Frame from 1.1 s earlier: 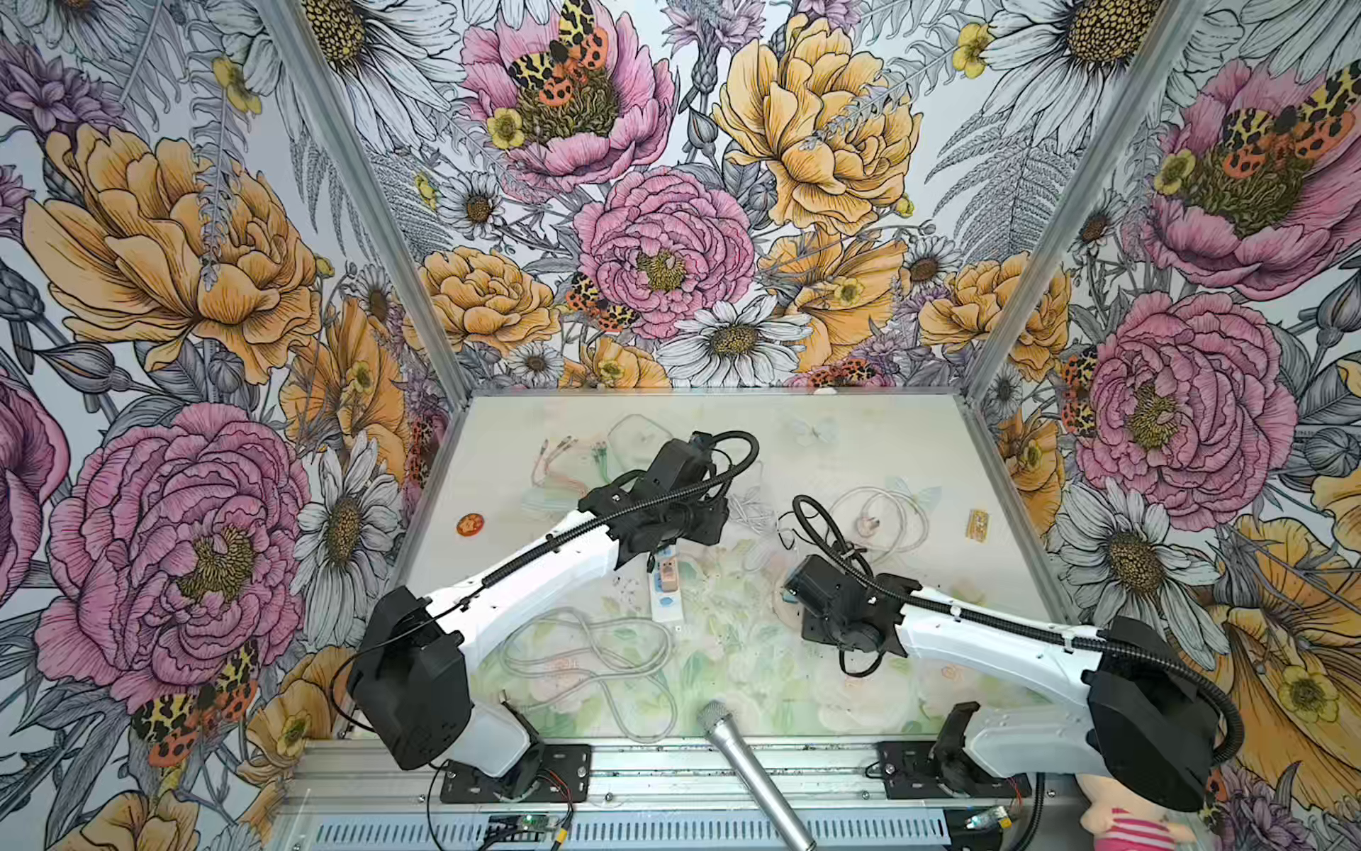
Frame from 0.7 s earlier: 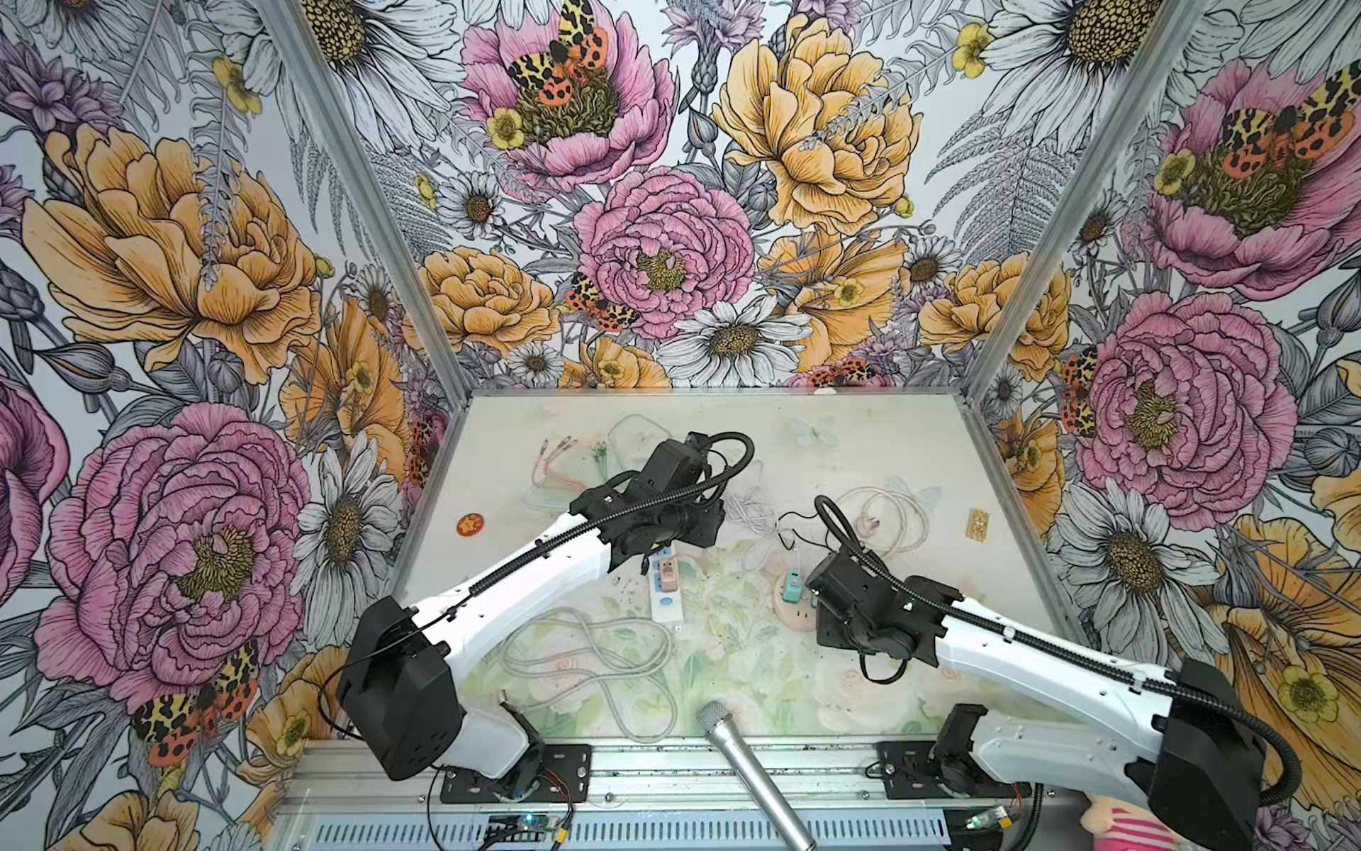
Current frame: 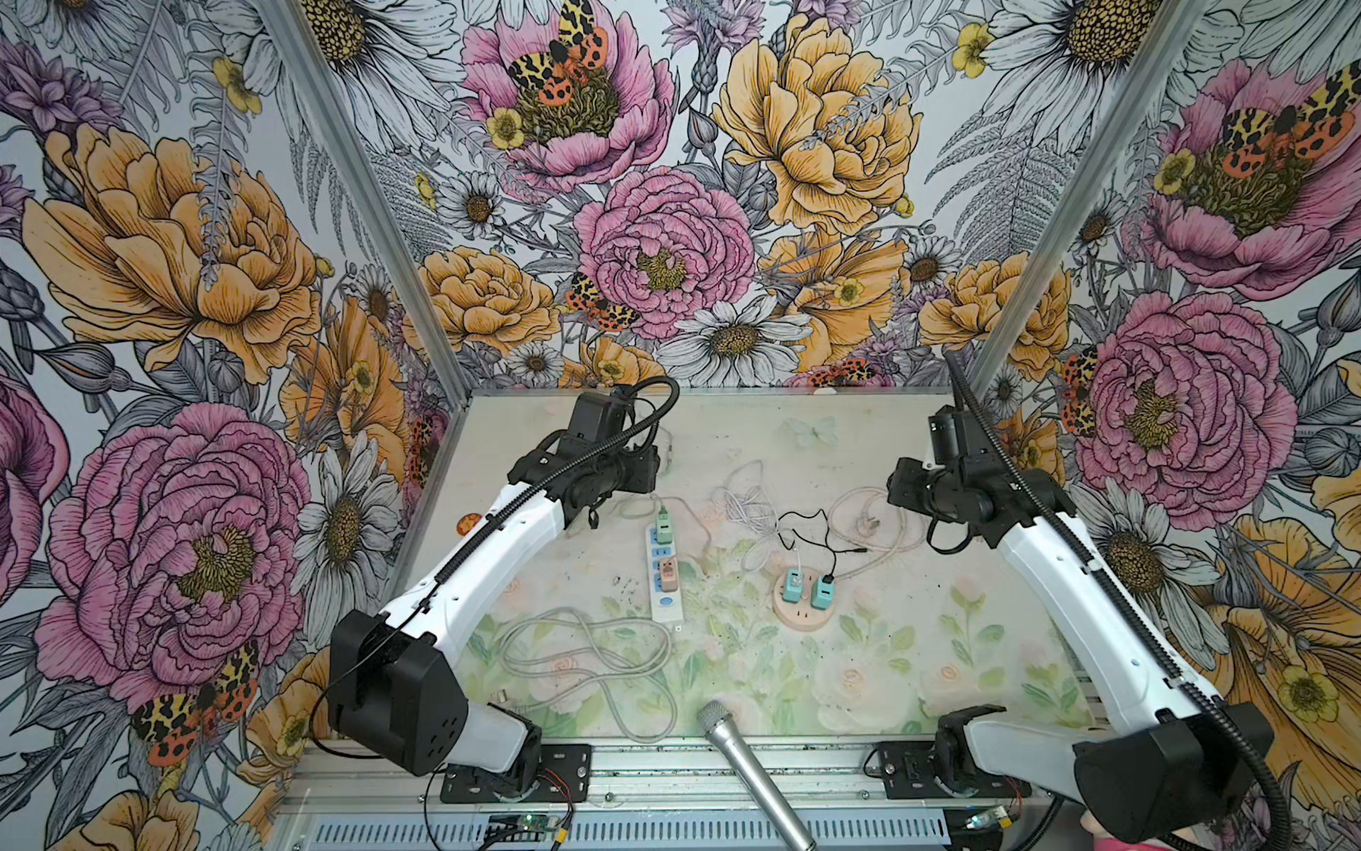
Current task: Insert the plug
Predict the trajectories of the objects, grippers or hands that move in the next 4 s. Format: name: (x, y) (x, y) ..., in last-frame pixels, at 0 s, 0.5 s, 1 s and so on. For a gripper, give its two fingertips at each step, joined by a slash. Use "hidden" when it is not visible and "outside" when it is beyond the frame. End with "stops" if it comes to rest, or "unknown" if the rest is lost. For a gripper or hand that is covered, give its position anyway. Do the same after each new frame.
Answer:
left gripper: (640, 489)/(649, 468) (570, 485)/(574, 457) (558, 512)/(561, 483) (563, 522)/(564, 492) (568, 519)/(566, 489) (574, 525)/(573, 495) stops
right gripper: (889, 502)/(895, 479) (914, 491)/(914, 466) (914, 521)/(912, 495) (915, 528)/(914, 500) (912, 530)/(912, 500) (895, 529)/(897, 498) (880, 528)/(885, 496) stops

